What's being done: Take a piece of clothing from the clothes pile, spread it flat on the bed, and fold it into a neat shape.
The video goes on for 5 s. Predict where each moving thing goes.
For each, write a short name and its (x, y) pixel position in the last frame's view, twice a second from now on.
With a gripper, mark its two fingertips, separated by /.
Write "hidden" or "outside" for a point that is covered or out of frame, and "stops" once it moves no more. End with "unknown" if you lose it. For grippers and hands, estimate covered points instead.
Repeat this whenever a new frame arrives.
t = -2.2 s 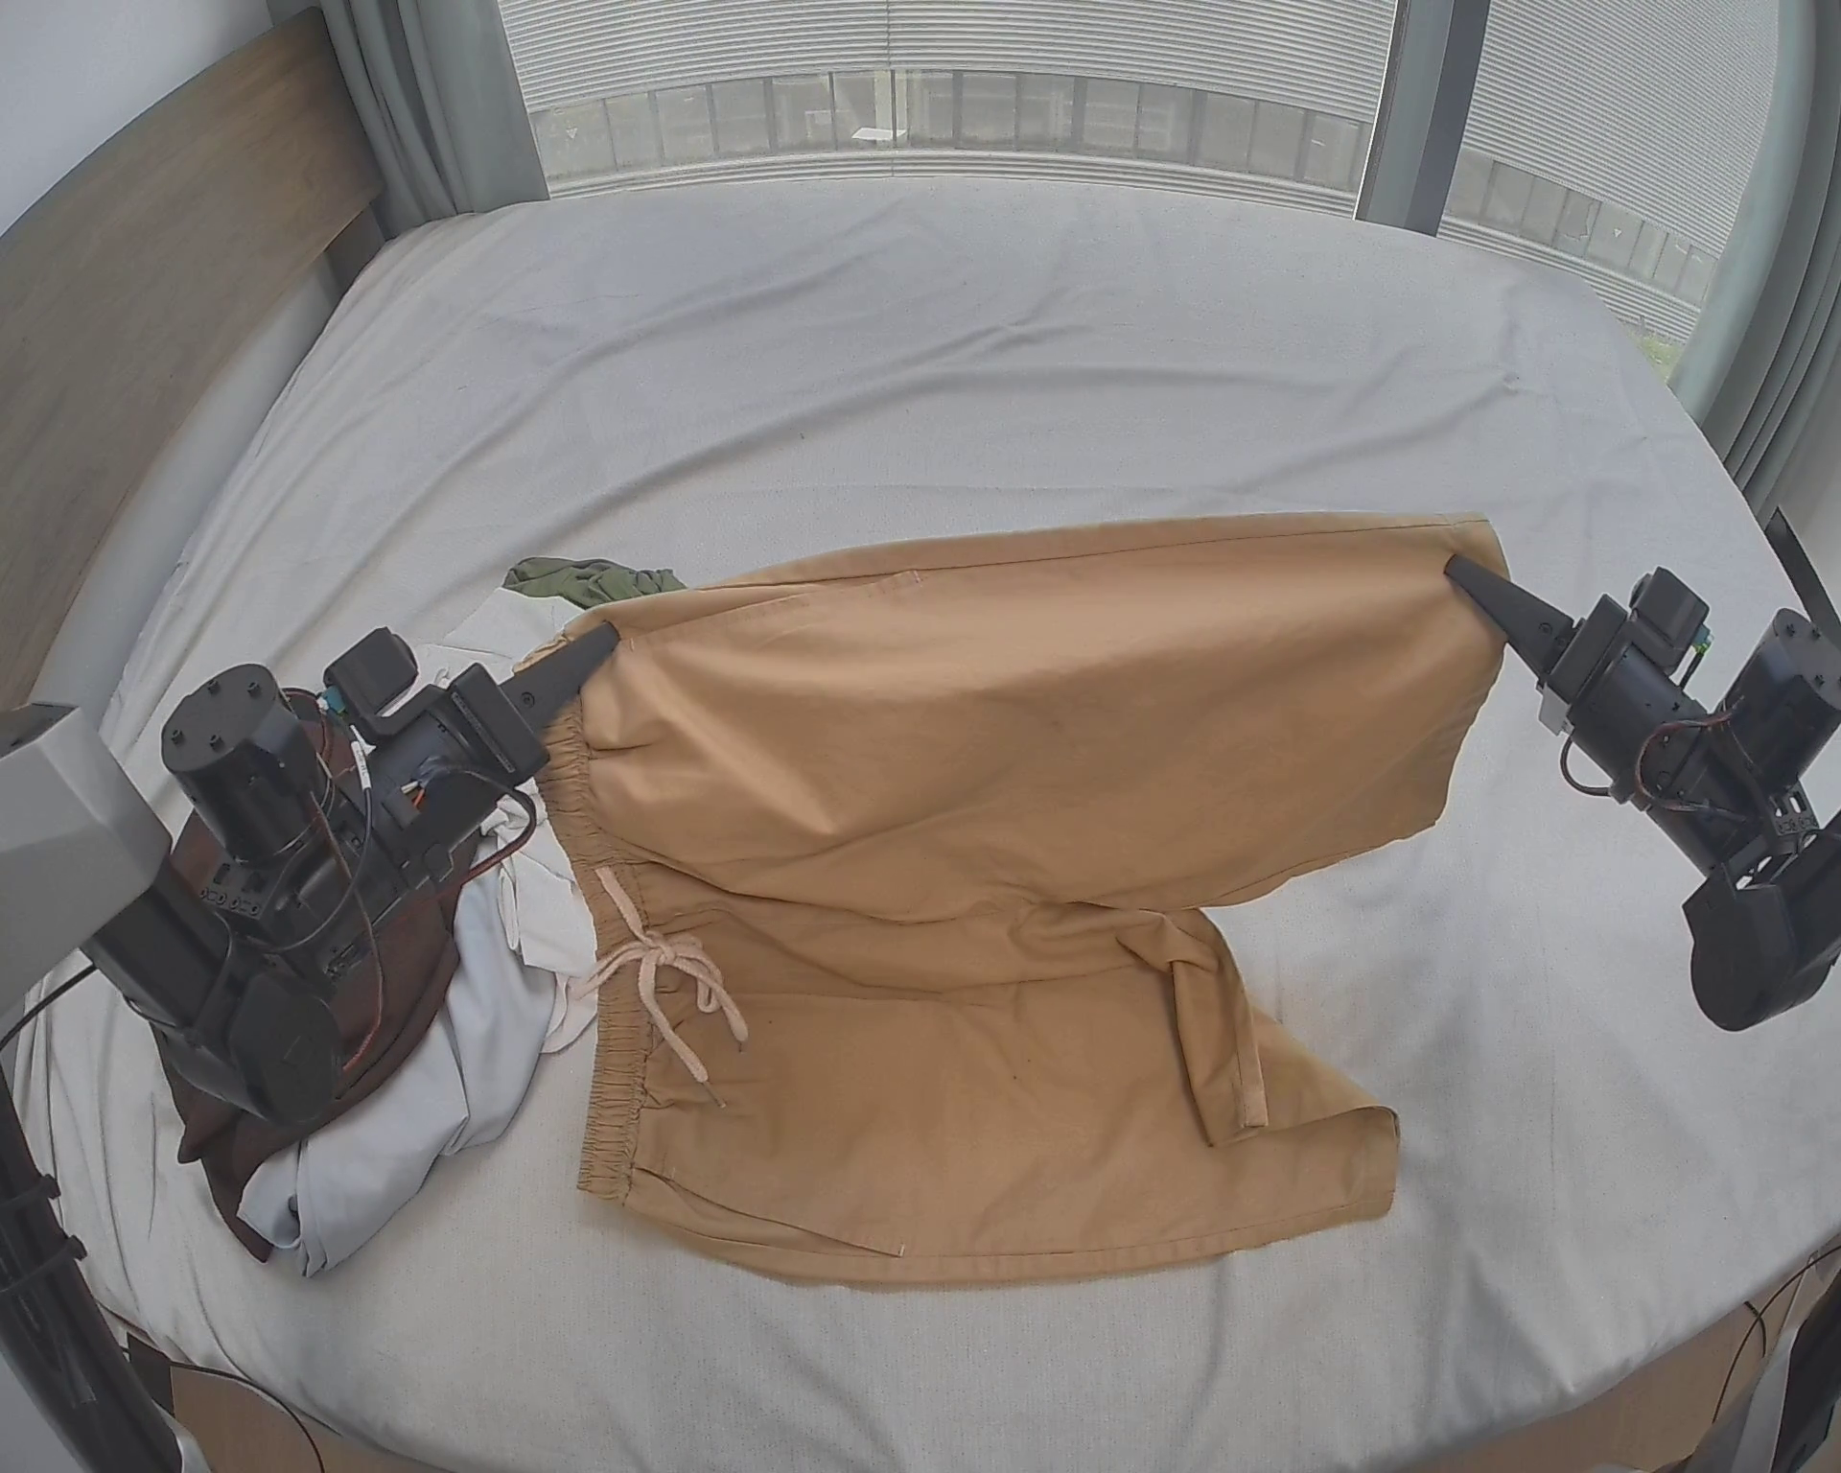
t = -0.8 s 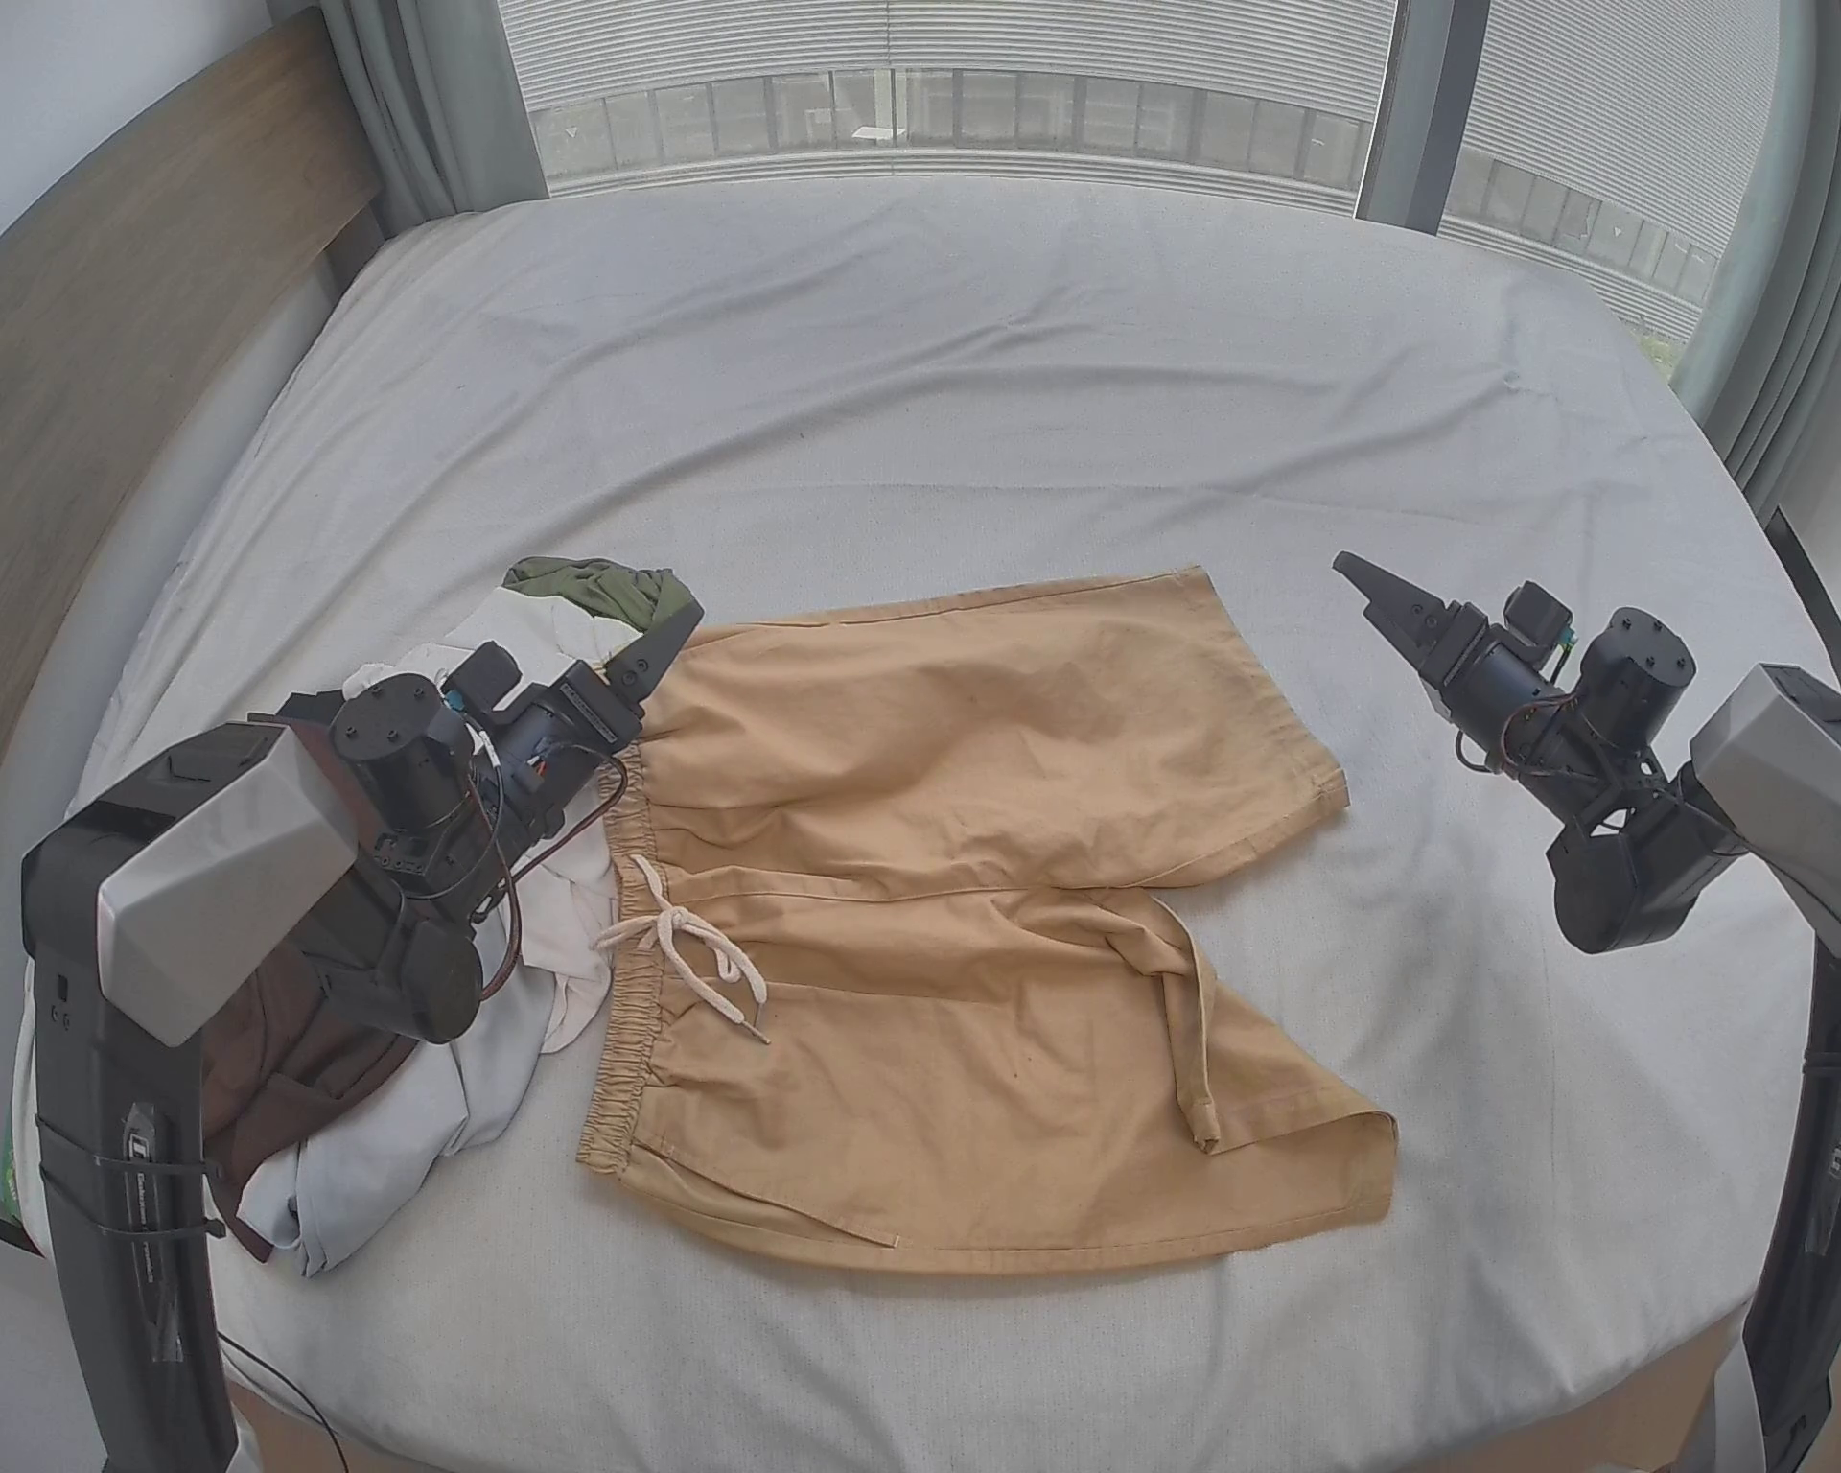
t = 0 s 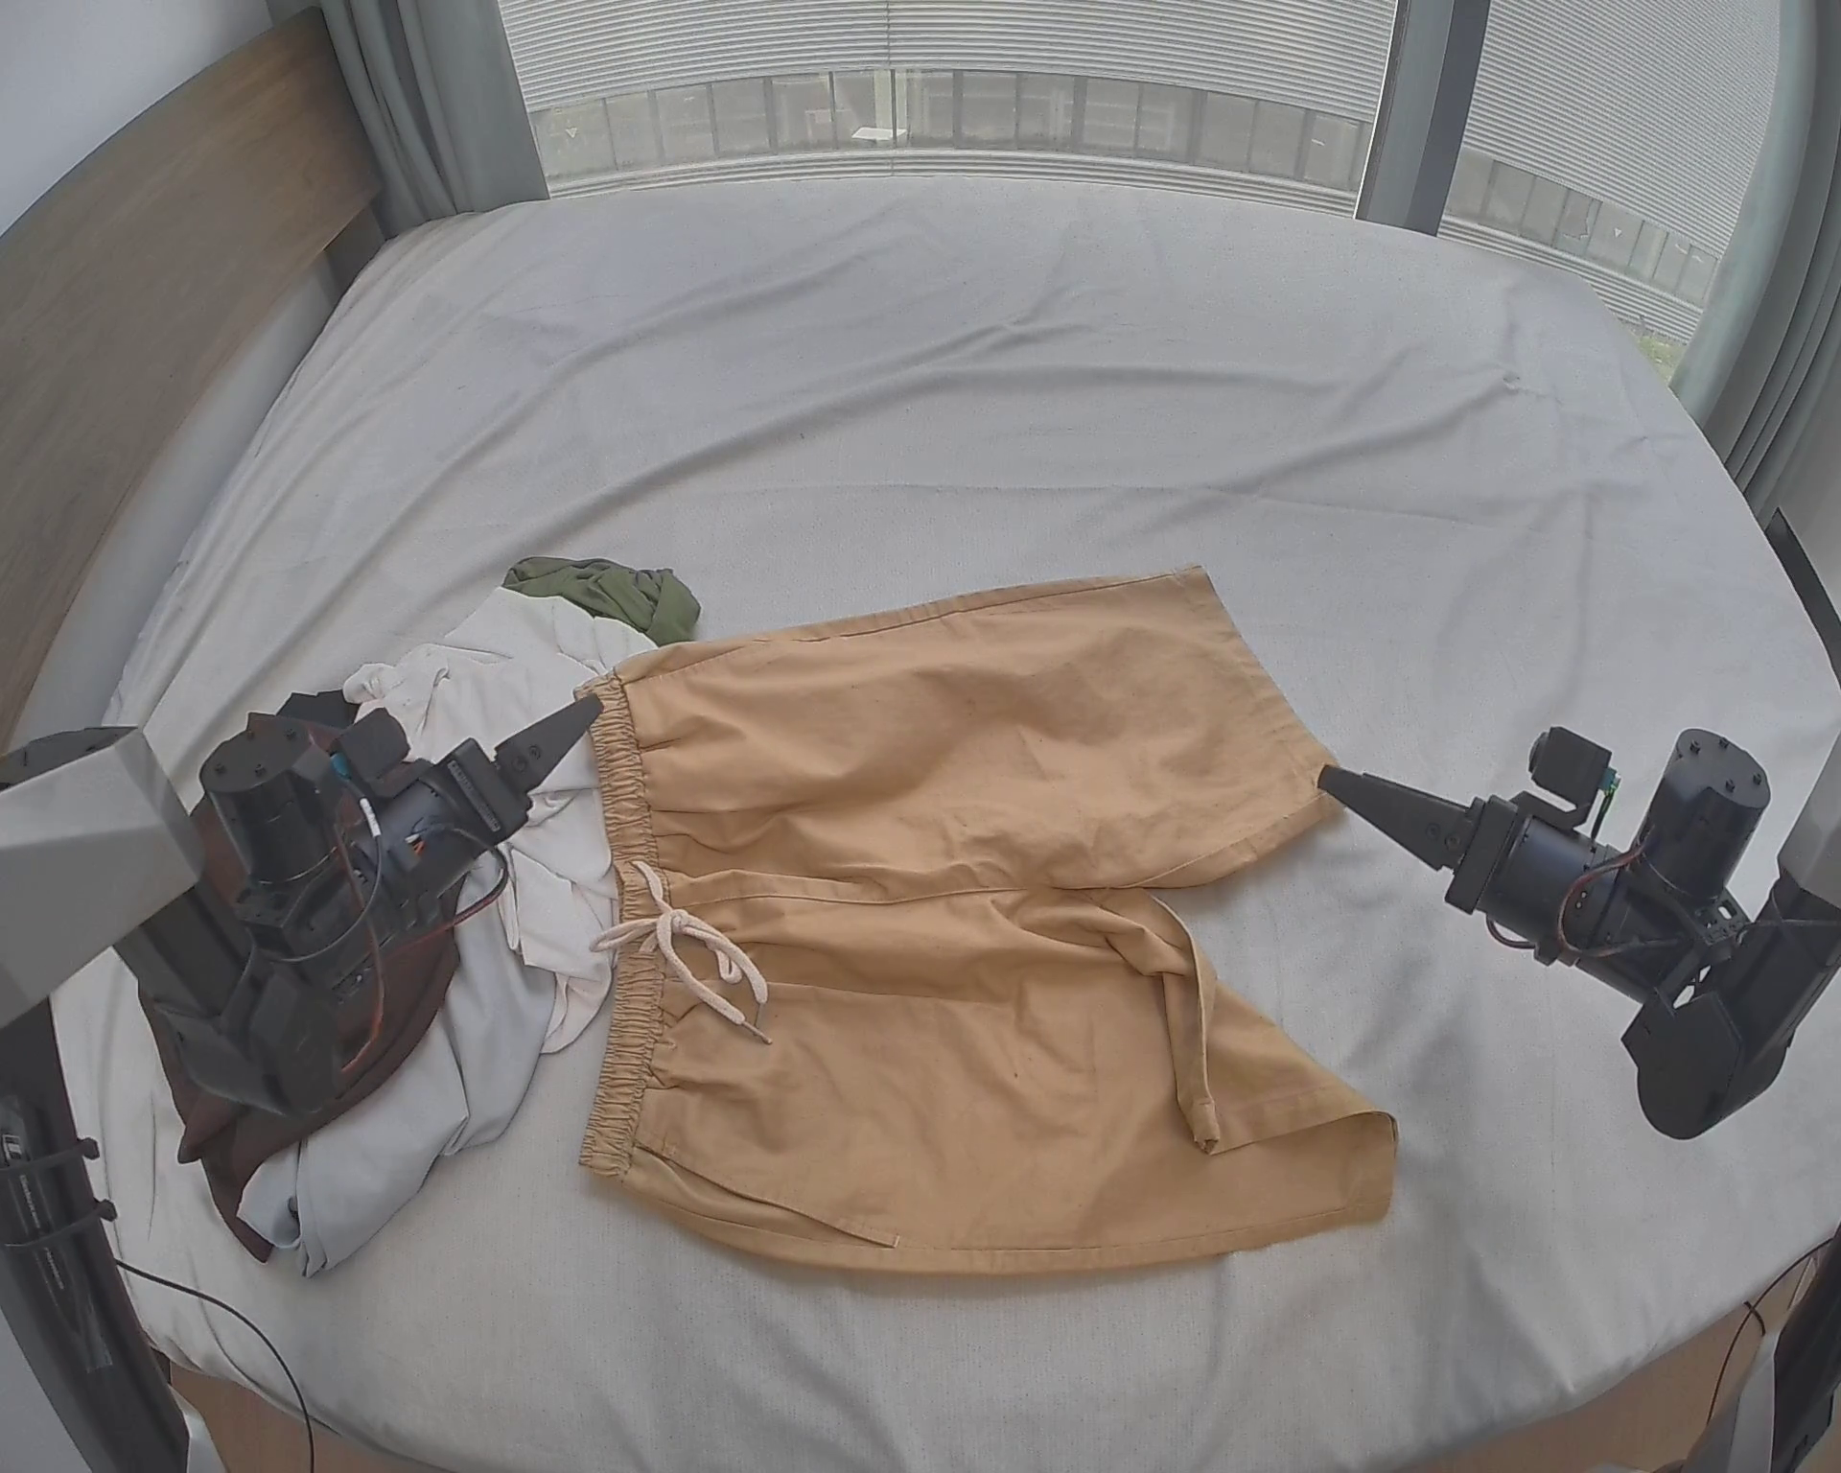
robot's left gripper: (520, 759)/(591, 716) (576, 904)/(650, 935) (631, 961)/(710, 1003) (635, 965)/(713, 1007) (636, 969)/(715, 1011) (639, 971)/(718, 1012) (639, 976)/(718, 1016) (640, 984)/(719, 1022) (637, 976)/(716, 1015) (602, 1066)/(682, 1100) (541, 1103)/(617, 1118)
robot's right gripper: (1327, 776)/(1367, 779) (1231, 1018)/(1294, 960) (1173, 1145)/(1239, 1078) (1187, 1114)/(1207, 1095) (1254, 1014)/(1258, 1011) (1324, 924)/(1329, 922) (1348, 860)/(1353, 858) (1364, 845)/(1369, 844) (1353, 804)/(1432, 793) (1316, 860)/(1403, 833) (1257, 921)/(1348, 872)

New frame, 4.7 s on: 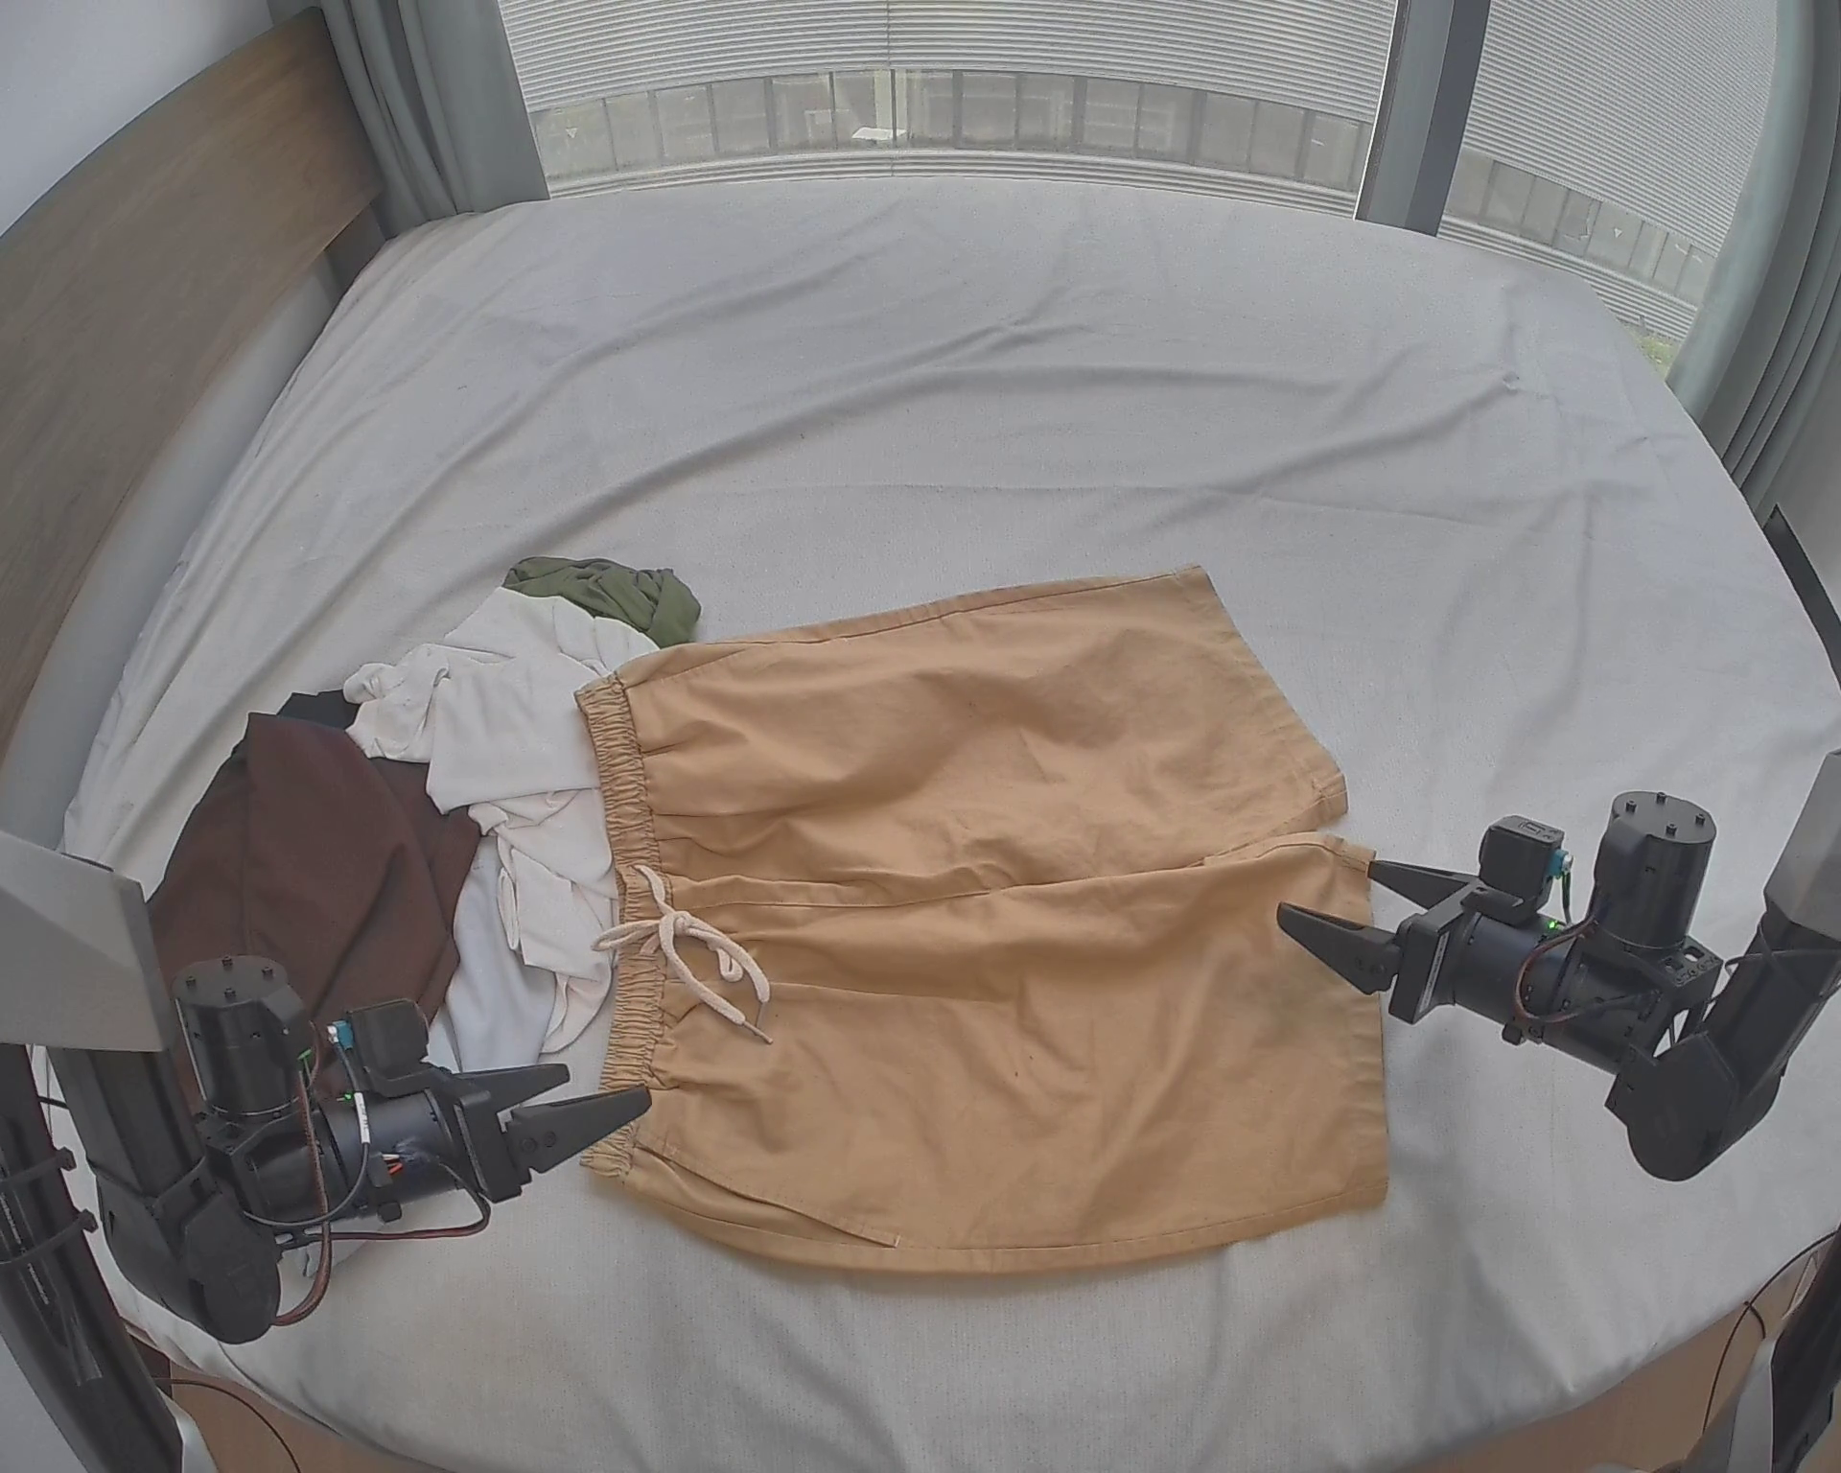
robot's left gripper: (557, 1071)/(634, 1096) (550, 1128)/(626, 1140) (583, 1148)/(658, 1159) (604, 1141)/(667, 1148) (627, 1143)/(633, 1143) (631, 1146)/(637, 1147) (633, 1149)/(639, 1150) (633, 1147)/(639, 1148) (632, 1144)/(638, 1145) (627, 1179)/(633, 1179) (625, 1194)/(631, 1196)
robot's right gripper: (1280, 906)/(1370, 863) (1255, 920)/(1347, 871) (1251, 920)/(1343, 872) (1254, 920)/(1346, 872) (1262, 1006)/(1353, 957) (1333, 1119)/(1425, 1073) (1321, 1204)/(1412, 1154) (1332, 1179)/(1354, 1167) (1340, 1189)/(1345, 1187) (1359, 1228)/(1364, 1224) (1364, 1215)/(1369, 1211)

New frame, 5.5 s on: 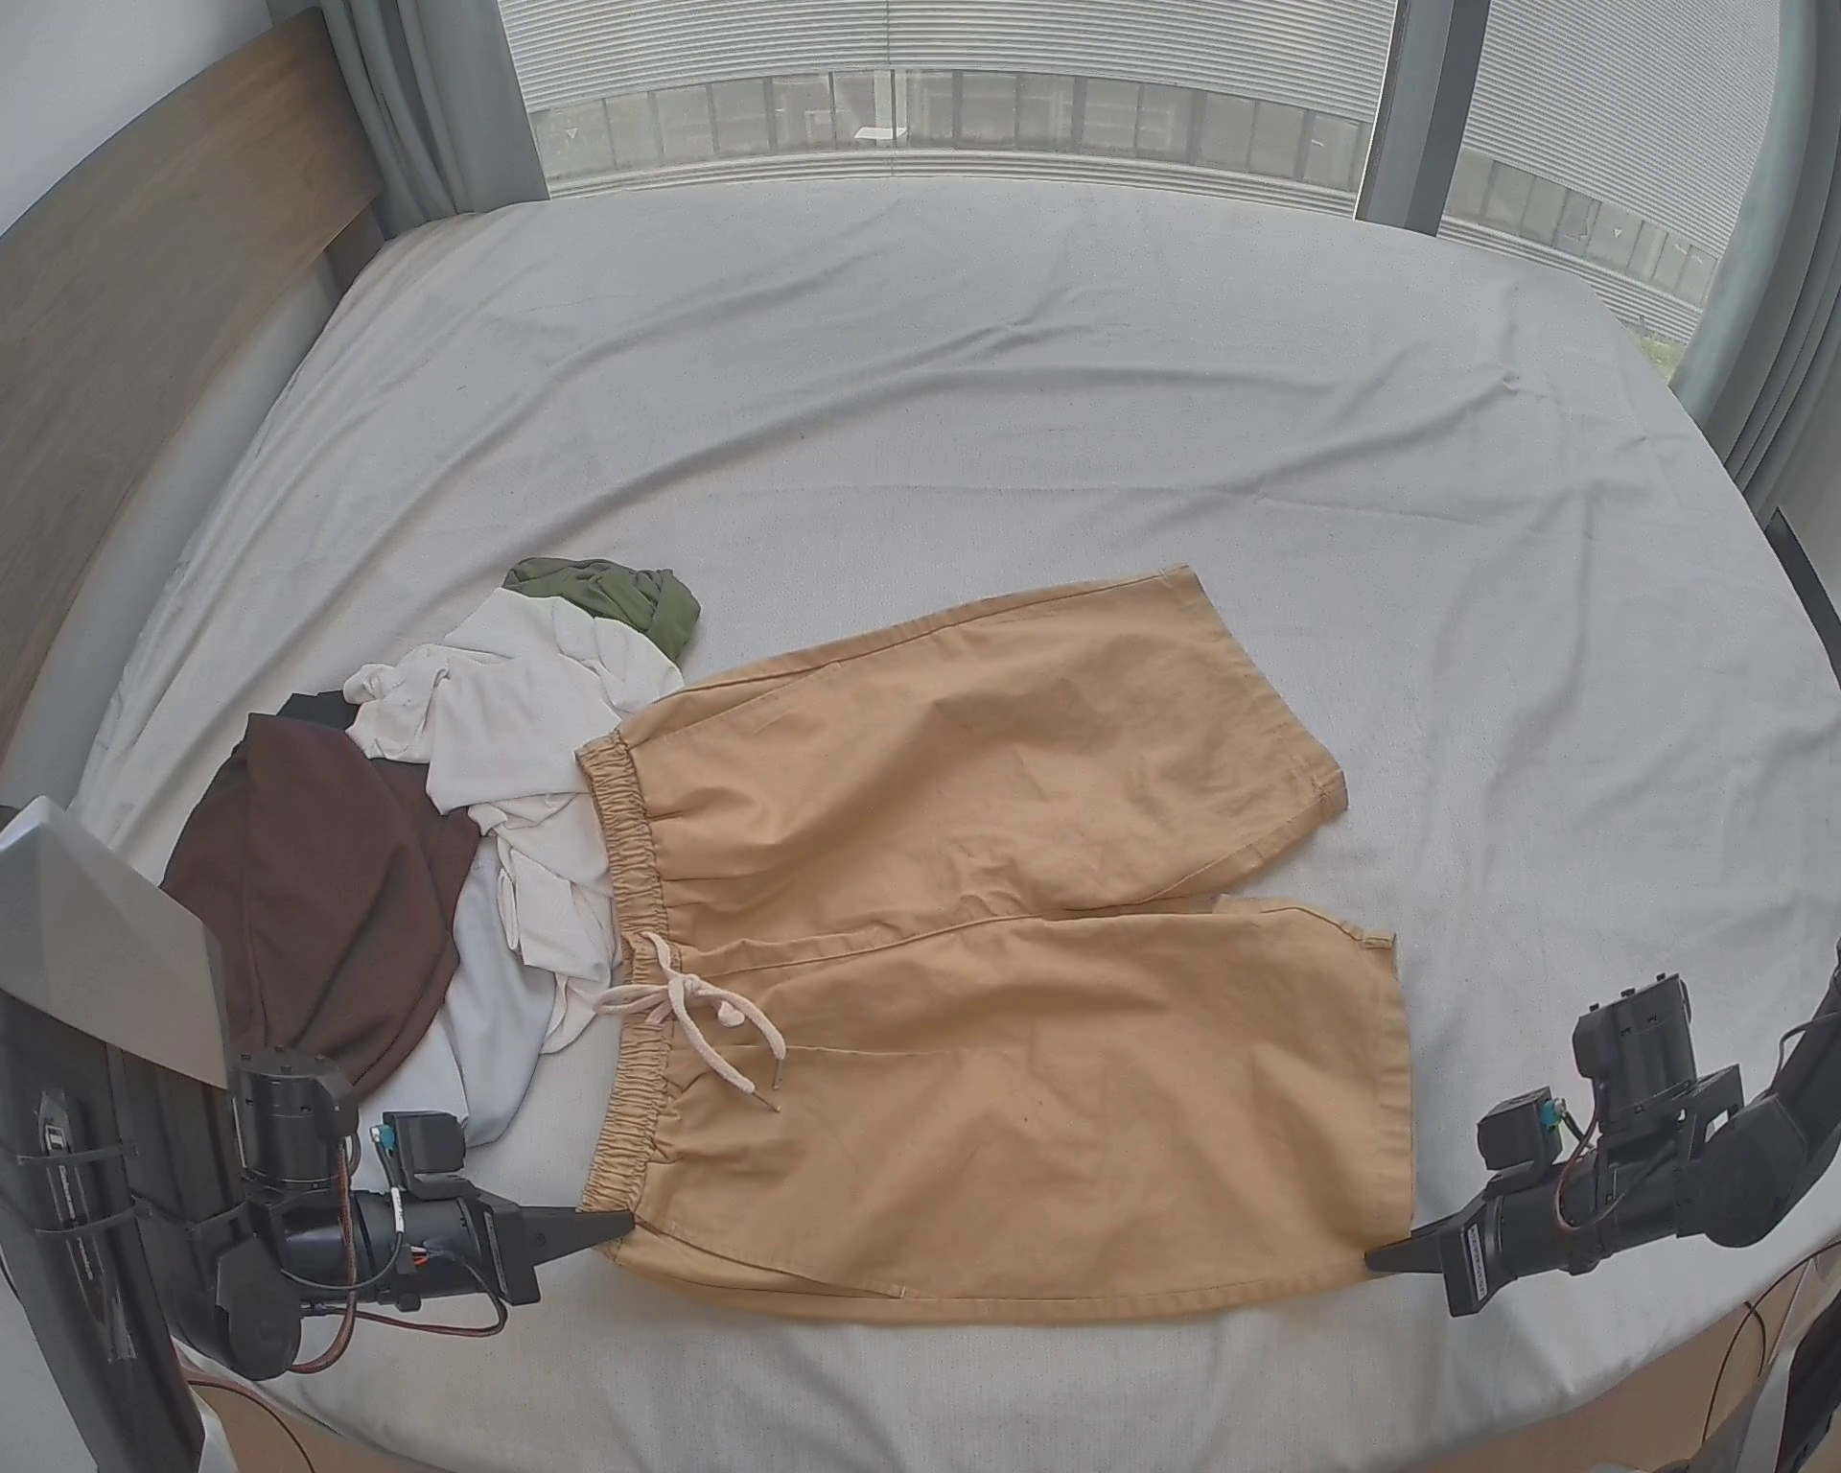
tan drawstring shorts: (1007, 972) (998, 955) (995, 915) (993, 868) (997, 834) (1001, 812) (997, 795) (992, 784) stops
robot's left gripper: (622, 1222)/(628, 1224) (624, 1187)/(630, 1190) (623, 1053)/(628, 1053) (607, 944)/(612, 942) (617, 913)/(622, 911) (611, 880)/(616, 876) (608, 861)/(613, 857) (598, 831)/(603, 827) (597, 826)/(602, 821) (598, 806)/(603, 800) (605, 781)/(610, 775)
robot's right gripper: (1372, 1249)/(1376, 1246) (1352, 1112)/(1357, 1109) (1343, 1019)/(1348, 1016) (1342, 919)/(1347, 918) (1346, 774)/(1351, 774) (1332, 694)/(1336, 695) (1310, 594)/(1314, 596) (1291, 559)/(1296, 560) (1266, 528)/(1271, 530) (1245, 549)/(1250, 550) (1237, 549)/(1242, 550)

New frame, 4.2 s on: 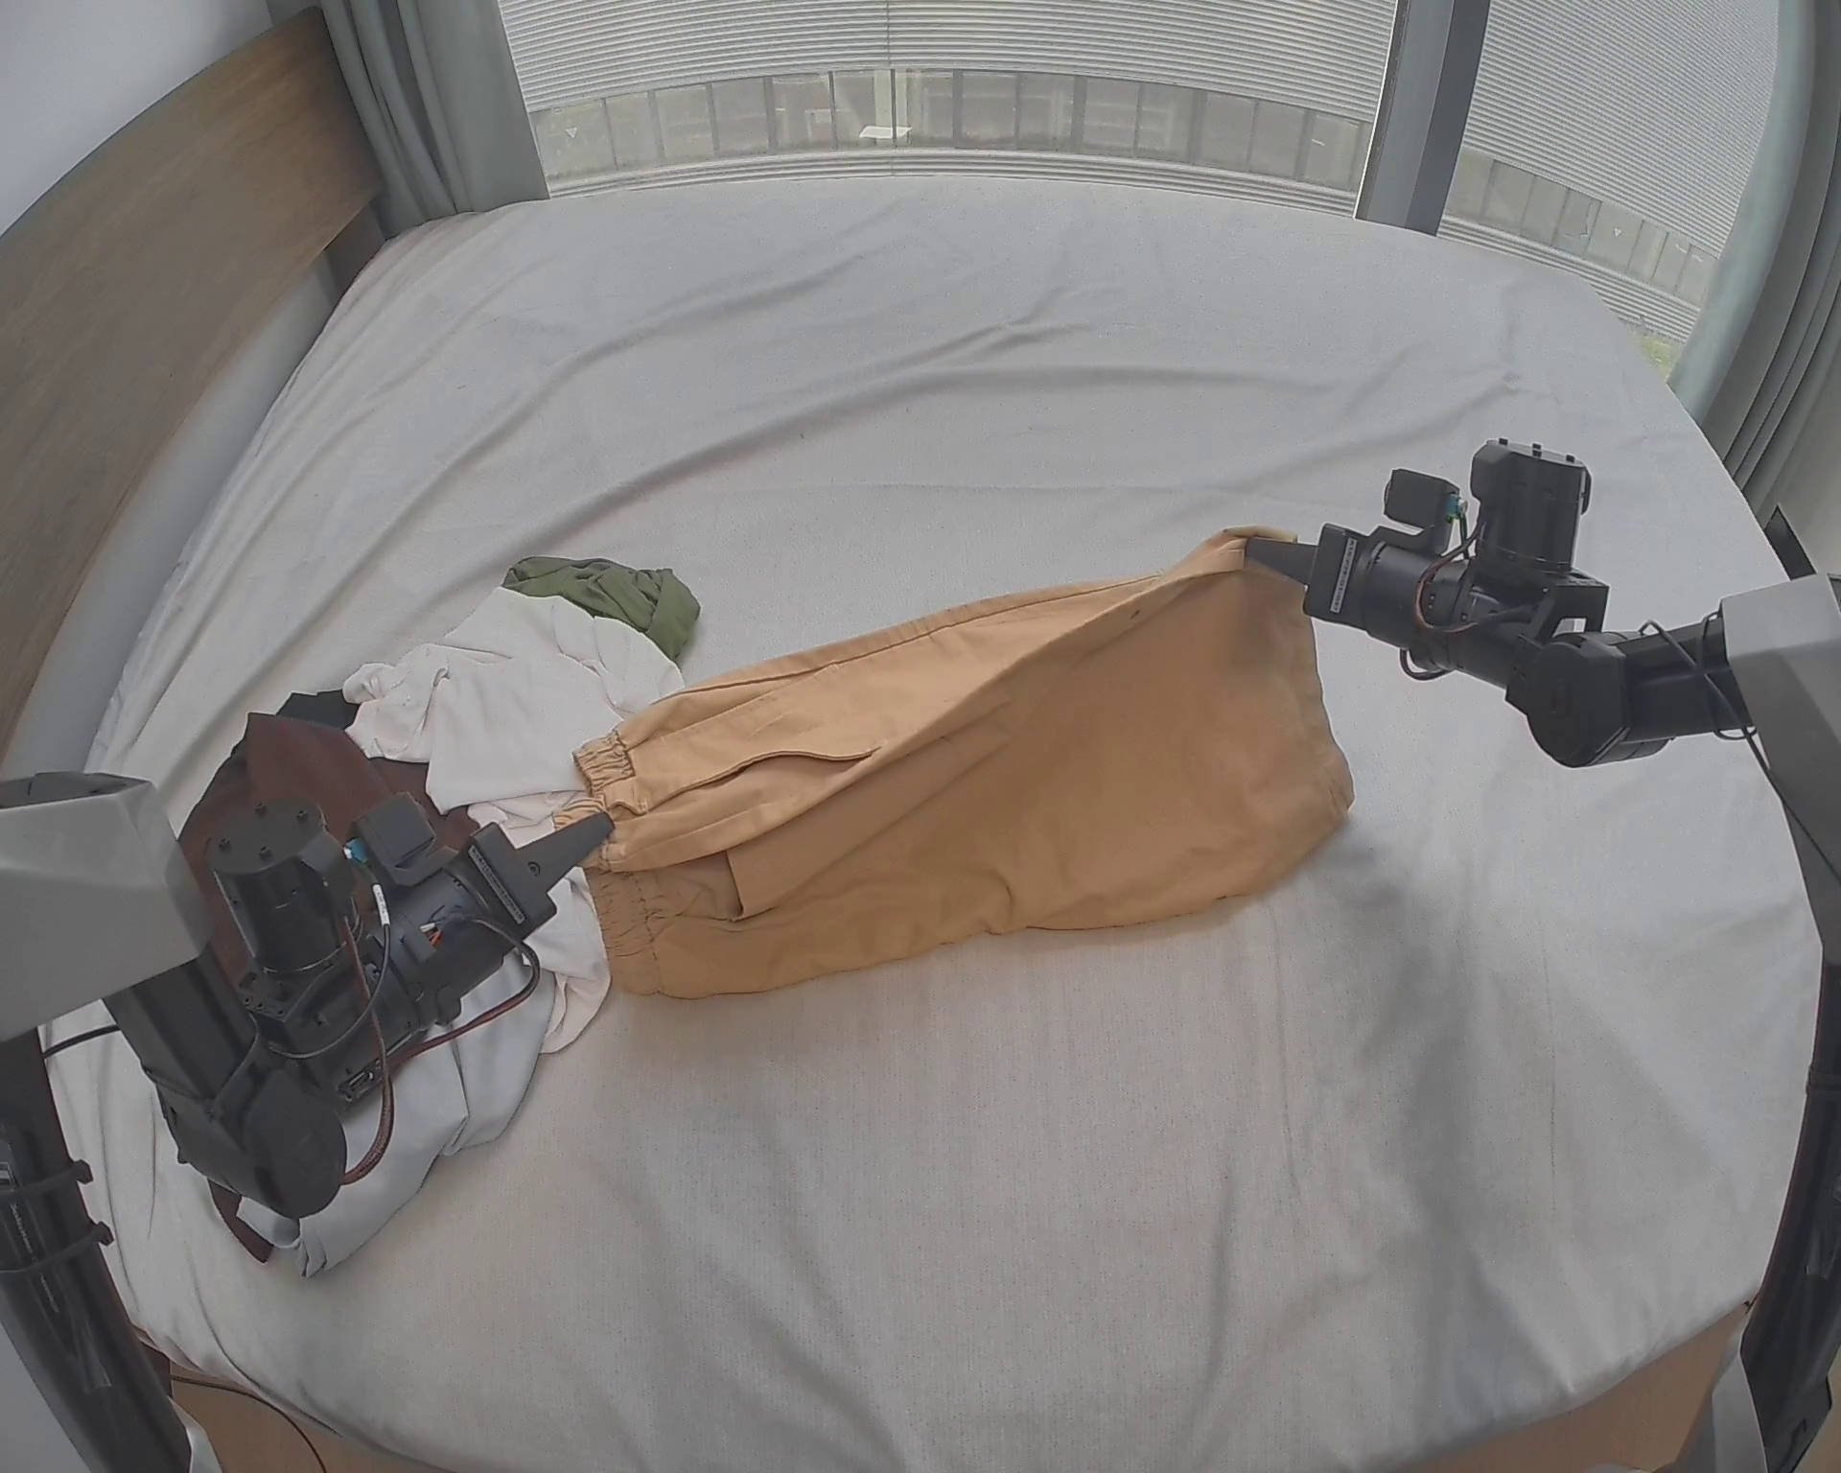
robot's left gripper: (598, 824)/(603, 819) (606, 801)/(611, 795) (607, 781)/(611, 775) (564, 781)/(610, 717) (533, 764)/(587, 683) (571, 795)/(631, 724) (590, 851)/(679, 826) stops
robot's right gripper: (1252, 542)/(1257, 544) (1241, 550)/(1246, 551) (1235, 551)/(1239, 552) (1197, 504)/(1281, 524) (1202, 549)/(1287, 575) (1227, 673)/(1306, 704) (1225, 772)/(1305, 799) (1212, 832)/(1292, 858) (1212, 844)/(1292, 871) (1154, 834)/(1232, 863) (1128, 824)/(1204, 849)

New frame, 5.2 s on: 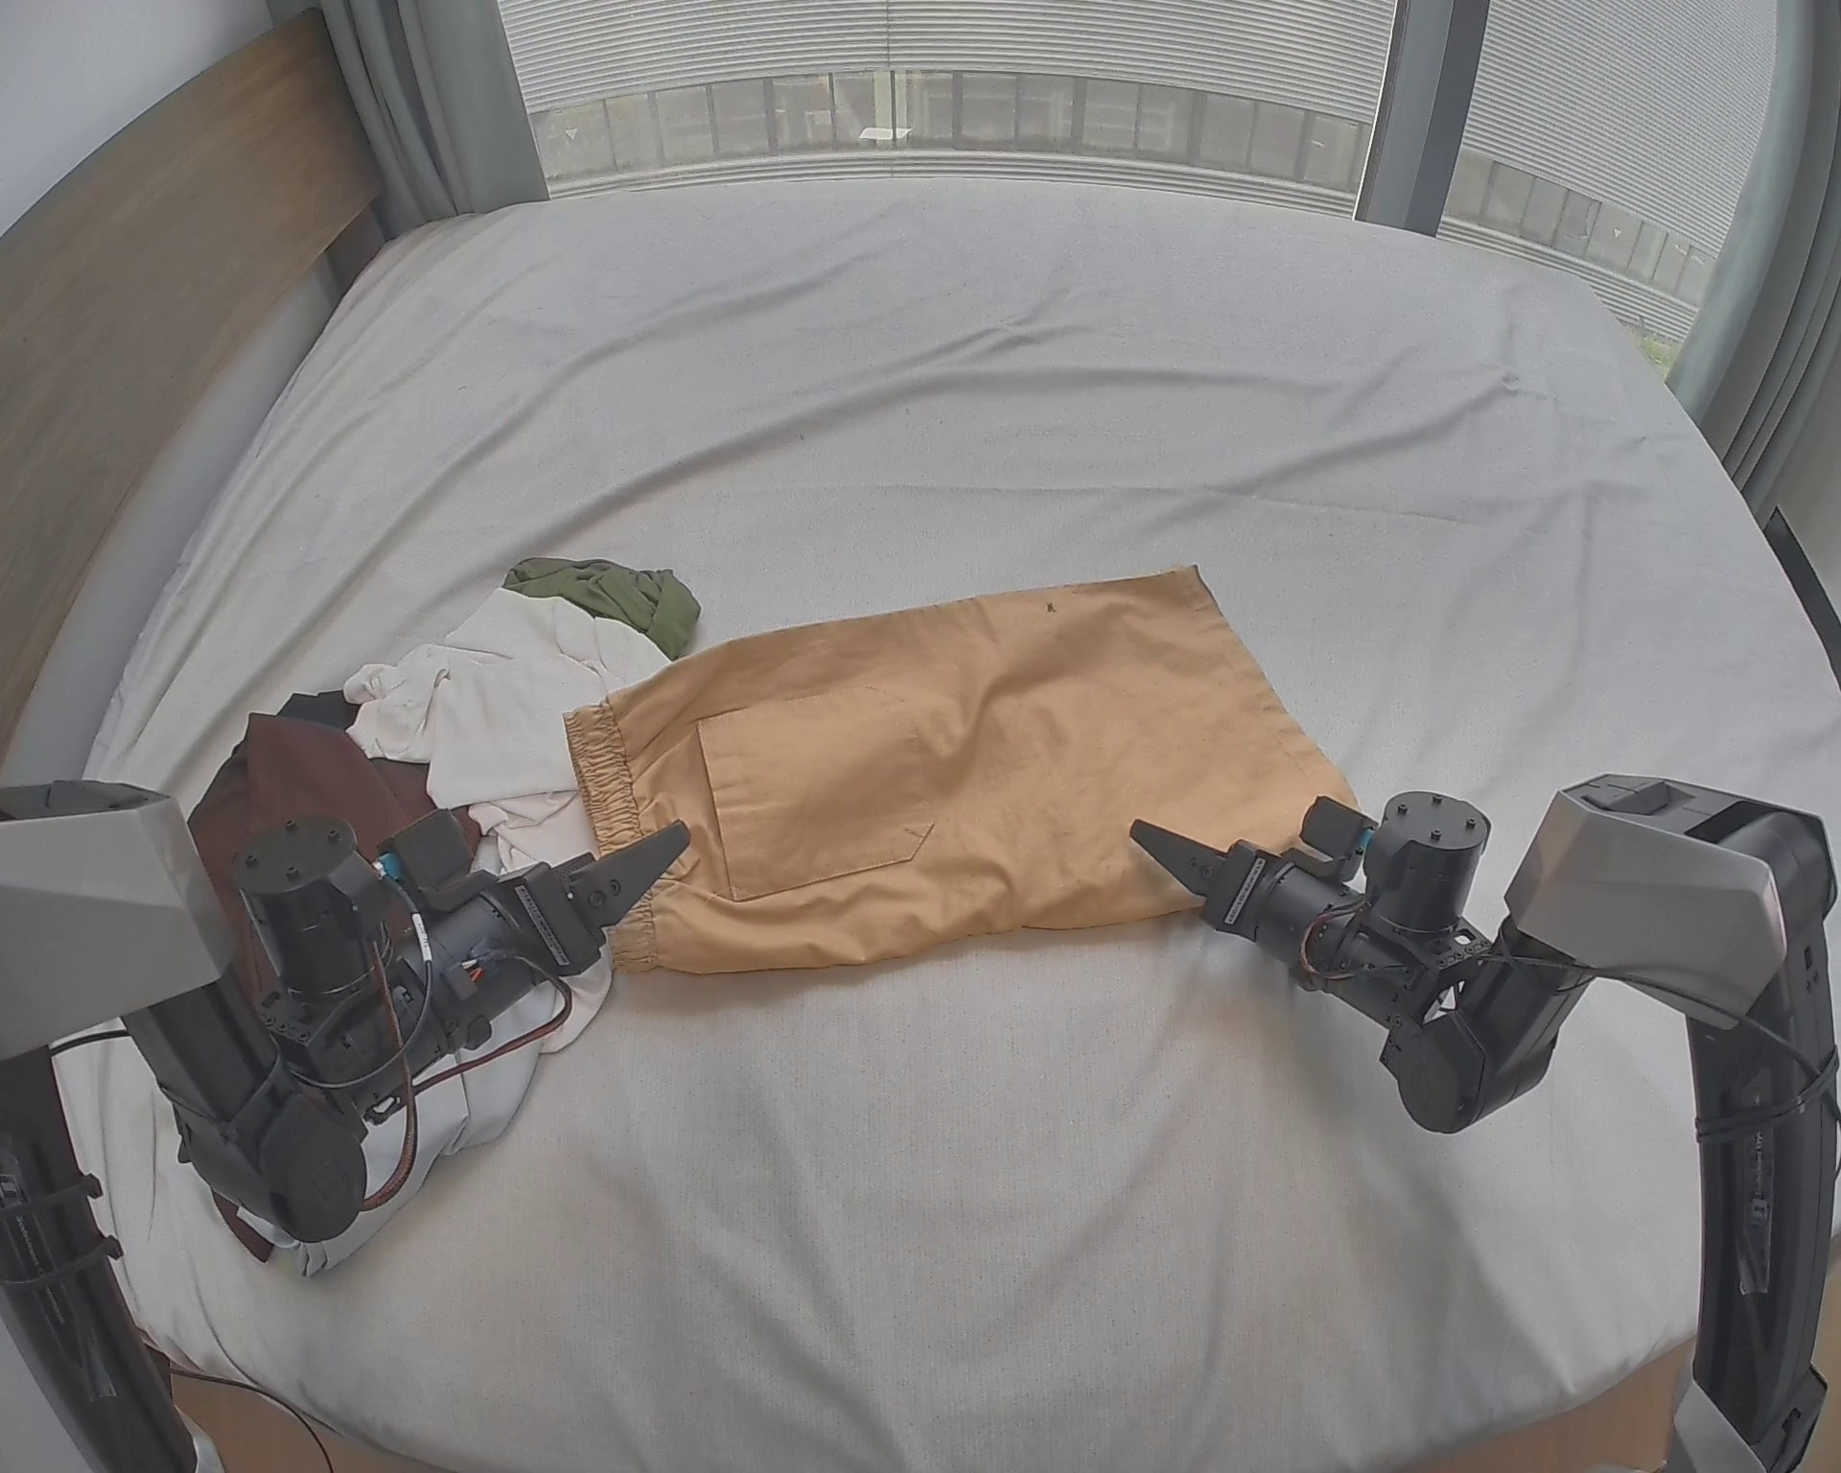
tan drawstring shorts: (967, 777) (993, 822) (1020, 867) (1047, 912) (1088, 948) stops
robot's left gripper: (592, 858)/(680, 832) (593, 859)/(682, 833) (593, 863)/(681, 837) (598, 869)/(685, 842) (608, 874)/(696, 847) (612, 875)/(700, 849) (625, 891)/(715, 867) (655, 946)/(746, 926) (699, 1018)/(787, 988) (740, 1060)/(824, 1021) (763, 1030)/(833, 968)
robot's right gripper: (1143, 828)/(1198, 847) (1165, 866)/(1170, 867) (1196, 949)/(1201, 949) (1256, 1049)/(1261, 1048) (1312, 1088)/(1318, 1087) (1272, 1121)/(1353, 1103) (1188, 1274)/(1279, 1218) (1136, 1140)/(1215, 1081) (1164, 1038)/(1241, 992) stops

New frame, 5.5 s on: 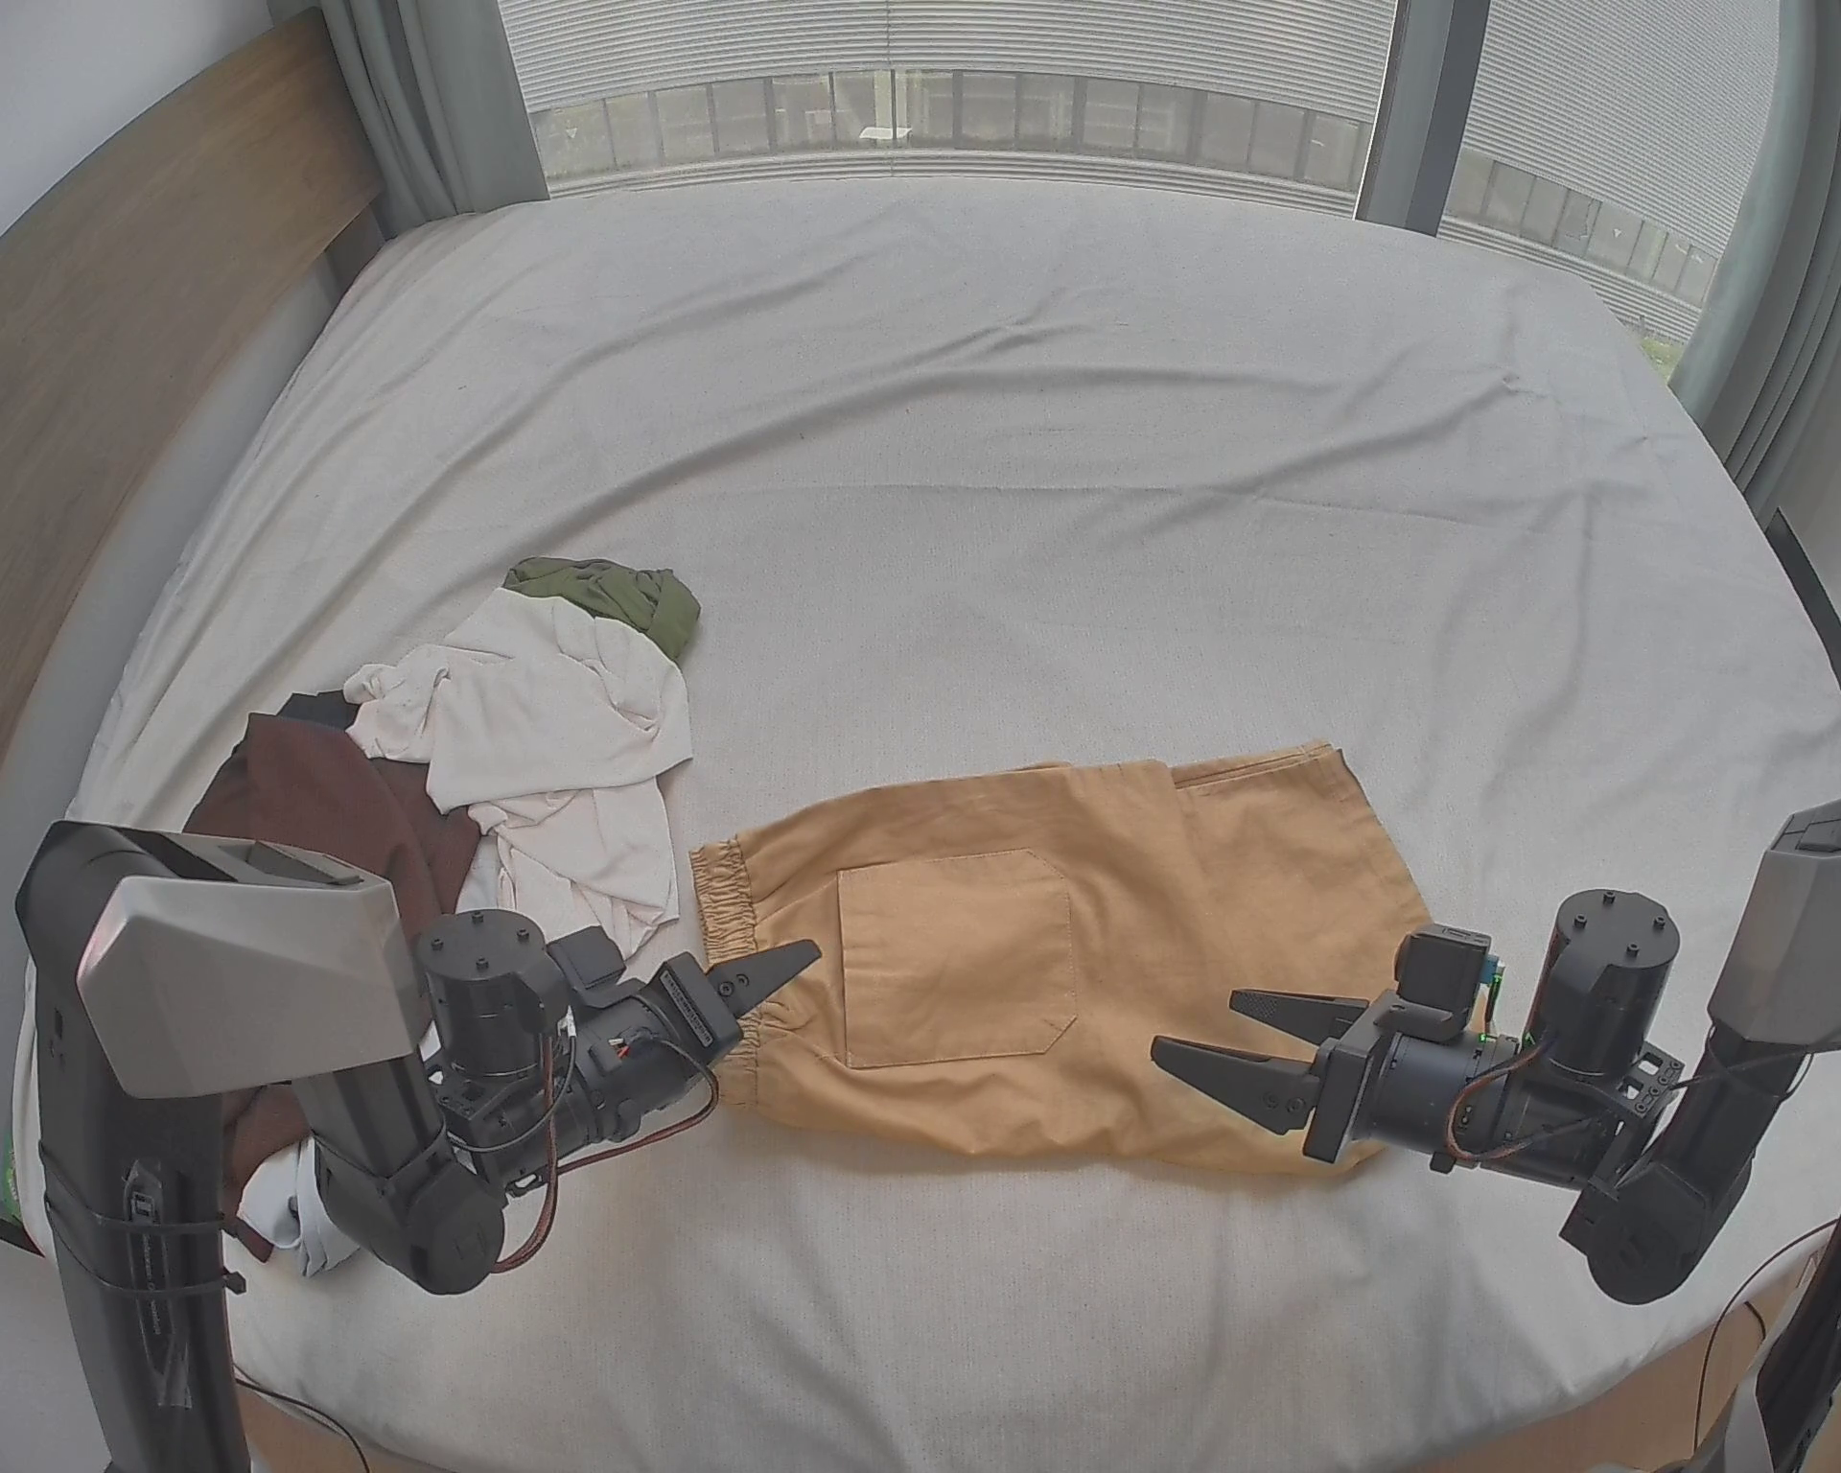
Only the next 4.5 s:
tan drawstring shorts: (1093, 961) (1070, 966) (1045, 975) (1018, 987) (1030, 993) (1091, 982) (1133, 976) (1153, 975) (1170, 975) (1177, 978)
robot's left gripper: (769, 994)/(808, 955) (757, 980)/(766, 971) (685, 993)/(694, 985) (641, 989)/(650, 981) (748, 950)/(759, 943) (890, 920)/(902, 915) (1023, 915)/(1036, 910) (1106, 909)/(1121, 904) (1196, 906)/(1211, 901) (1177, 933)/(1282, 901)
robot's right gripper: (1160, 1036)/(1238, 989) (1170, 1031)/(1248, 986) (1198, 996)/(1274, 960) (1191, 1000)/(1268, 961) (1196, 983)/(1272, 943) (1204, 944)/(1278, 903) (1216, 885)/(1289, 851) (1240, 808)/(1312, 791) (1266, 763)/(1335, 753) (1271, 755)/(1340, 745)

